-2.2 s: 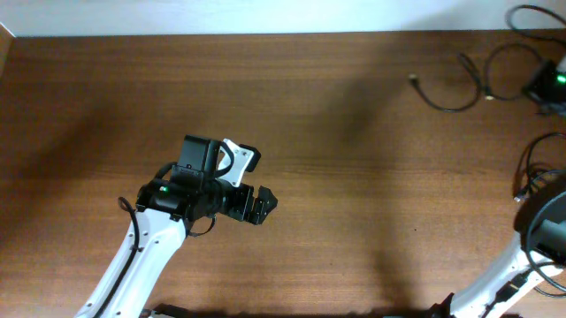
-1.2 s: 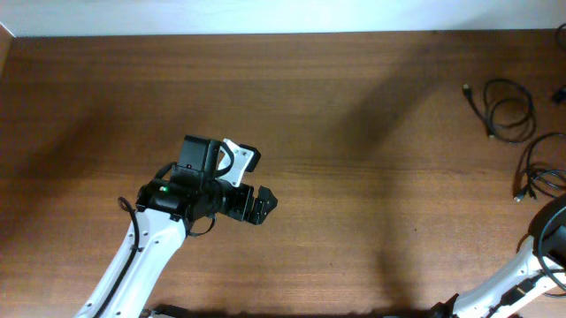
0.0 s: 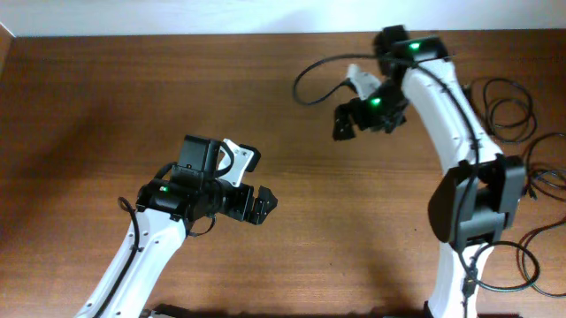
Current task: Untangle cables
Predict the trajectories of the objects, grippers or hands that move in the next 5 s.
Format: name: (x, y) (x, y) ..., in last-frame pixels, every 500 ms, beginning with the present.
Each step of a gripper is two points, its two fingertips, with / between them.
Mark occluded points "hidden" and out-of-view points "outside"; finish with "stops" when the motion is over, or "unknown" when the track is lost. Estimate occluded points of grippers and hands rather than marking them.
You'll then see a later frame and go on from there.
robot's left gripper: (241, 190)/(276, 203) (241, 190)/(276, 203) (241, 190)/(276, 203) (241, 190)/(276, 203) (241, 190)/(276, 203) (238, 187)/(275, 201) (227, 198)/(264, 214) (224, 203)/(261, 227) (222, 198)/(259, 223) (197, 190)/(240, 209) (180, 187)/(226, 202)
robot's right gripper: (335, 136)/(369, 127) (326, 127)/(363, 118) stops

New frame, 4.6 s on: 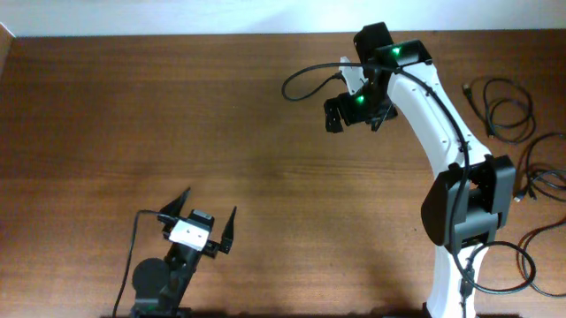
robot's left gripper: (191, 189)/(235, 207) (180, 187)/(226, 202) stops
robot's right gripper: (327, 127)/(364, 118) (327, 127)/(364, 118) (327, 127)/(364, 118) (327, 127)/(363, 118) (327, 127)/(364, 118) (328, 126)/(364, 118) (319, 123)/(358, 108) (331, 103)/(375, 86) (342, 98)/(390, 78) (345, 139)/(390, 119) (371, 152)/(417, 138)

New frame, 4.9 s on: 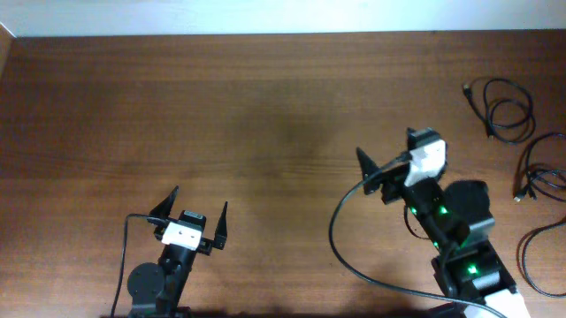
robot's right gripper: (362, 149)/(407, 132) (388, 169)/(434, 159) (382, 195)/(424, 186) (382, 202)/(424, 192) (384, 200)/(427, 190) stops

